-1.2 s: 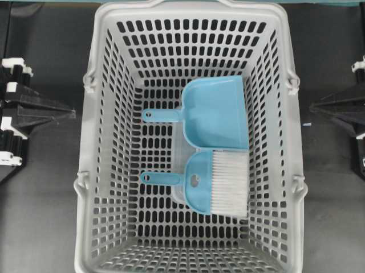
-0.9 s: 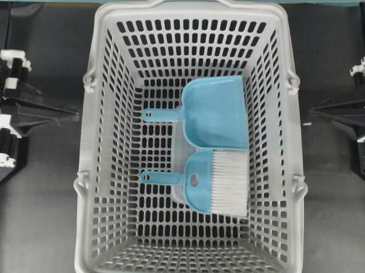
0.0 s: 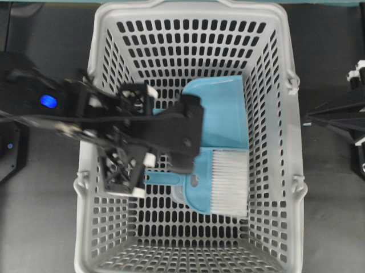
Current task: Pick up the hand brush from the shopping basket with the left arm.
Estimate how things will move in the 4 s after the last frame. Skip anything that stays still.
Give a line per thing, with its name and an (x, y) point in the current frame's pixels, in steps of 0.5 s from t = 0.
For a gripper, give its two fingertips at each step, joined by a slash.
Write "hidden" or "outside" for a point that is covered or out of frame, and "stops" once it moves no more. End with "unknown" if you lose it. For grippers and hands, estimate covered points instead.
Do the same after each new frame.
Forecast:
blue hand brush with white bristles: (208, 182) (208, 182) (208, 182) (208, 182) (207, 182) (206, 182) (203, 188) (201, 182) (210, 174)
robot's left gripper: (159, 153)/(158, 157) (164, 149)/(161, 184) (167, 163)/(160, 205) (166, 163)/(160, 202) (166, 169)/(165, 198) (165, 175)/(165, 190) (175, 175)/(173, 192) (181, 166)/(178, 185) (192, 157)/(188, 178)

